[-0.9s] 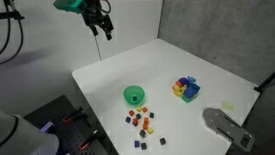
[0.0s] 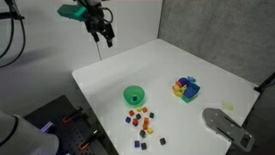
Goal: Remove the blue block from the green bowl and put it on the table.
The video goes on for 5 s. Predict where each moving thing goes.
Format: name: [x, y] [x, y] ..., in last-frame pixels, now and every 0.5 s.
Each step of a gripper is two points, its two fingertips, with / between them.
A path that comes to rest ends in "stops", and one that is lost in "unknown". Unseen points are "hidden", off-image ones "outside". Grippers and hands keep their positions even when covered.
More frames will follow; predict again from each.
gripper: [110, 47]/[98, 42] [115, 65]/[104, 58] [124, 80]/[114, 72] [135, 88]/[125, 80] [138, 93]/[128, 86] [137, 97]/[126, 91] [136, 98]/[126, 92] [138, 97]/[128, 91] [139, 98]/[129, 93] [138, 101]/[130, 96] [136, 100]/[133, 98]

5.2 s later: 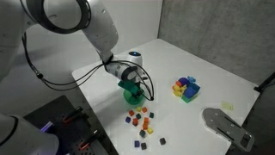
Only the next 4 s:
dark blue block: [135, 96] hidden hidden [166, 97] [174, 94] stops
gripper: [136, 98]/[133, 96] [138, 96]/[135, 94] [141, 97]/[138, 94] [147, 111]/[144, 108] [147, 118]/[142, 112] [145, 114]/[136, 103] [136, 102]/[127, 91] [129, 82]/[118, 72] [122, 73]/[109, 62]

